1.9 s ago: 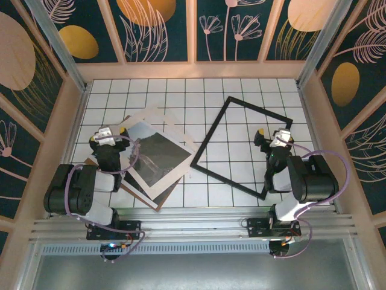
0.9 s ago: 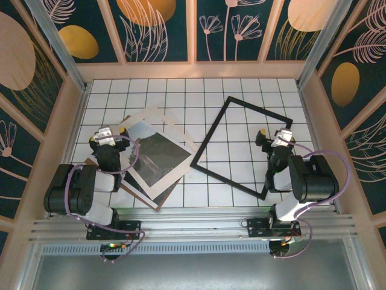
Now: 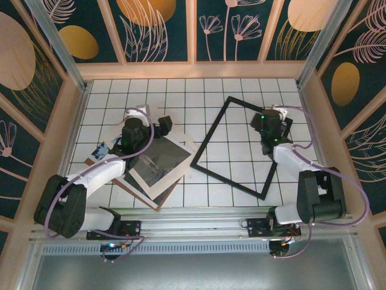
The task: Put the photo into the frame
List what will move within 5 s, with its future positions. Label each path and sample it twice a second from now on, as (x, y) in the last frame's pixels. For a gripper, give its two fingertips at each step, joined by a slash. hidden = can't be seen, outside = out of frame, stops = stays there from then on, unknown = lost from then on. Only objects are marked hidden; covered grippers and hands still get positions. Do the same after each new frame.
black picture frame: (244, 144) (244, 144) (245, 140) (243, 141) (236, 137) (234, 136) (234, 136) stops
robot's left gripper: (149, 118)/(167, 116) (155, 123)/(174, 122) (154, 124)/(173, 123) (152, 127)/(171, 125) (145, 130)/(165, 128) (124, 139)/(143, 131) (115, 151)/(132, 139) (119, 155)/(136, 145) stops
robot's right gripper: (259, 117)/(276, 124) (280, 142)/(290, 148) (281, 141)/(283, 142) (278, 133)/(281, 134) (267, 120)/(269, 120) (262, 120)/(267, 121) (229, 103)/(244, 102) (178, 125)/(192, 122) (174, 129)/(187, 125) (171, 130)/(183, 129) (168, 133)/(180, 134)

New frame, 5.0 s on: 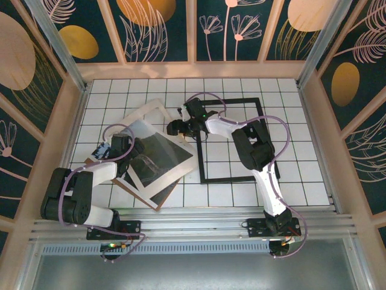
clear plastic sheet: (154, 146) (154, 145) (155, 145) (155, 146) (156, 147) (156, 146) (165, 143) (187, 135) (204, 134) (212, 135) (215, 137)
robot's left gripper: (121, 155)/(137, 144) (119, 155)/(136, 144) (119, 155)/(135, 144) (118, 155)/(135, 144) (119, 155)/(135, 144) (119, 155)/(135, 144) (119, 153)/(135, 142) (123, 133)/(139, 123) (132, 134)/(147, 125) (135, 134)/(150, 125) (137, 134)/(151, 125)
robot's right gripper: (168, 133)/(180, 134) (169, 129)/(180, 132) (169, 127)/(179, 130) (170, 129)/(180, 130) (170, 128)/(180, 129) (172, 132)/(177, 132) (177, 134)/(177, 134) (208, 121)/(208, 121) (237, 124)/(238, 124) (243, 127)/(243, 127) (245, 127)/(245, 127)

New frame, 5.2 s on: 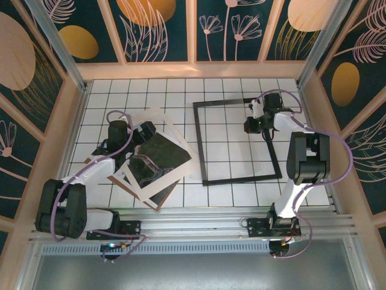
clear plastic sheet: (216, 137) (217, 137) (217, 137) (217, 137) (217, 136) (216, 135) (217, 135) (218, 136) (218, 136) (220, 136) (226, 136)
robot's left gripper: (137, 135)/(152, 126) (138, 136)/(153, 127) (138, 136)/(153, 127) (140, 137)/(155, 128) (142, 136)/(157, 127) (144, 135)/(159, 127) stops

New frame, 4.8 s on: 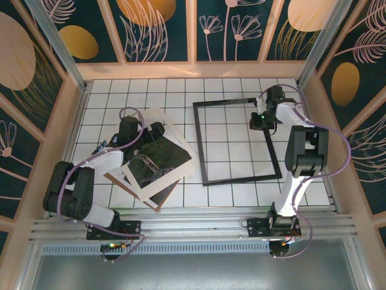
clear plastic sheet: (224, 136) (228, 136) (228, 136) (226, 136) (227, 136) (228, 137) (229, 138) (229, 139) (230, 140) stops

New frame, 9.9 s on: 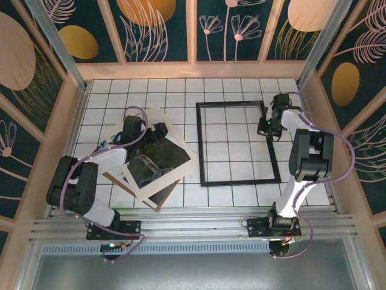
robot's left gripper: (149, 136)/(164, 128) (149, 136)/(165, 129) (149, 136)/(165, 129) (149, 136)/(164, 129) (139, 135)/(157, 128) (114, 149)/(131, 137) (115, 156)/(132, 145) (117, 157)/(133, 146) (119, 155)/(134, 145) (119, 155)/(135, 144) (116, 154)/(132, 142)
robot's right gripper: (260, 133)/(261, 133) (257, 132)/(263, 133) (256, 129)/(267, 133) (258, 127)/(270, 131) (214, 122)/(230, 121) (171, 129)/(185, 126) (171, 132)/(183, 130) (169, 132)/(179, 133) (167, 134)/(175, 134) (170, 134)/(175, 134) (171, 133)/(175, 133)

